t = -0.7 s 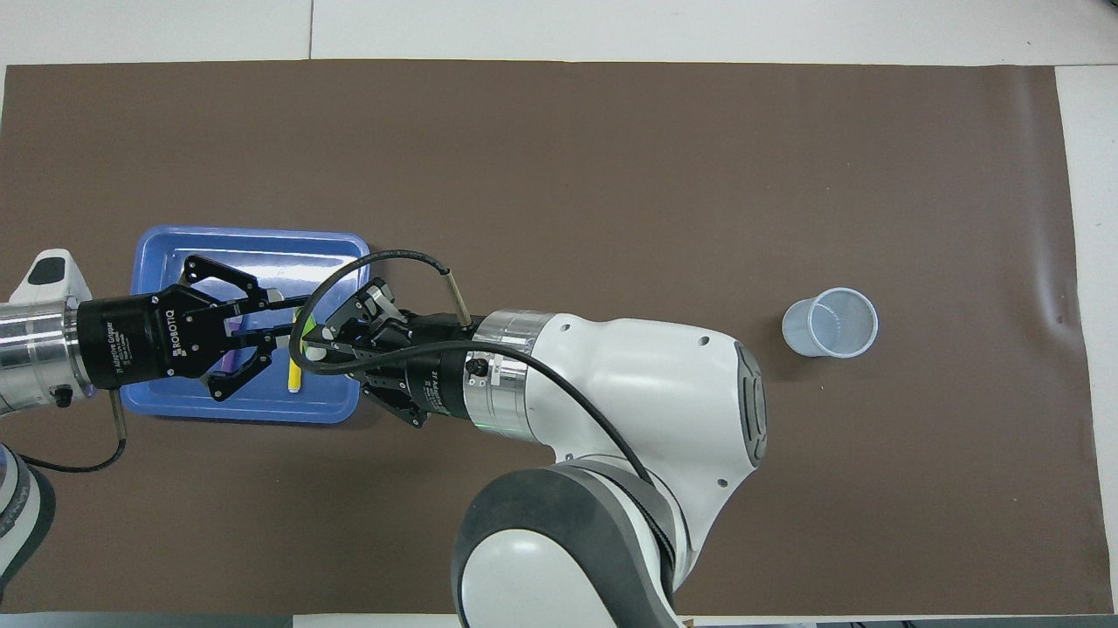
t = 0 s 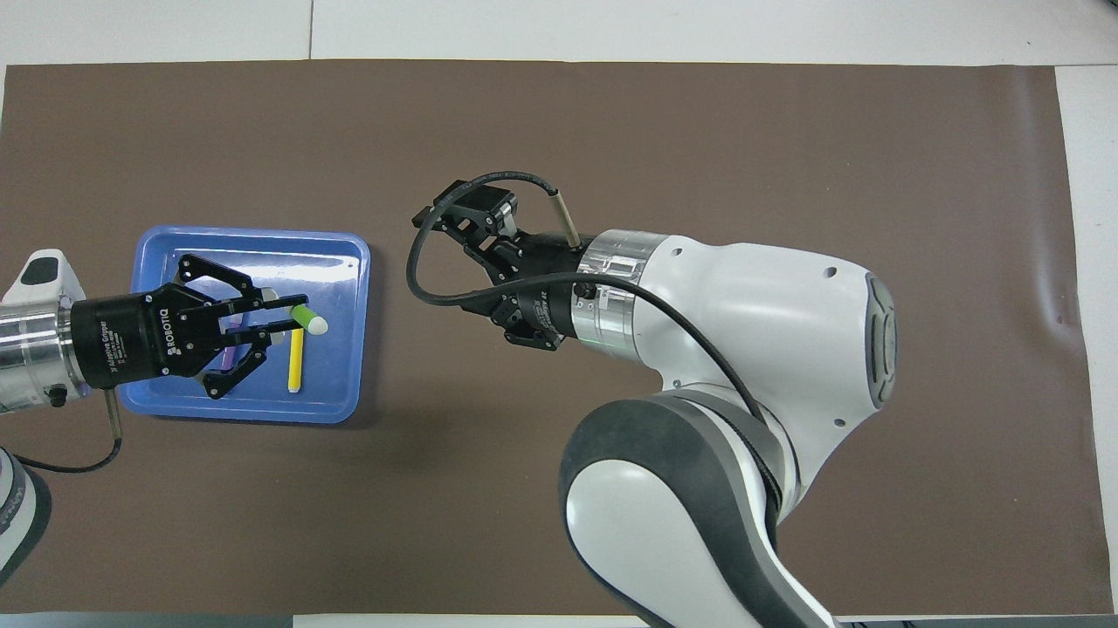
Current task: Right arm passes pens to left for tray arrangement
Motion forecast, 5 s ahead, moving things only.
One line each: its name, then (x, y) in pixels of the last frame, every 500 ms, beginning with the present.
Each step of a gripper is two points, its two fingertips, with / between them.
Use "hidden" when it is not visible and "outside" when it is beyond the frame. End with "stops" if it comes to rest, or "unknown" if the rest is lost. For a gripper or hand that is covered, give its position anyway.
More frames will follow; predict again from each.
green pen: (307, 318) (304, 321) (270, 341) (177, 362) (143, 348) (165, 331) (184, 320) stops
robot's left gripper: (303, 297)/(306, 314) (292, 293)/(292, 310) (262, 308)/(255, 321) (166, 331)/(153, 335) (167, 310)/(154, 311) (185, 296)/(172, 296) (191, 296)/(179, 296) (206, 297)/(162, 298) (212, 295)/(147, 297) (170, 290)/(94, 295) (85, 325)/outside
robot's right gripper: (475, 299)/(434, 225) (597, 243)/(553, 177) (747, 216)/(690, 169) (892, 236)/(815, 219) (966, 271)/(875, 266) (994, 269)/(902, 271) (1002, 281)/(908, 283) (1022, 284)/(927, 284) stops

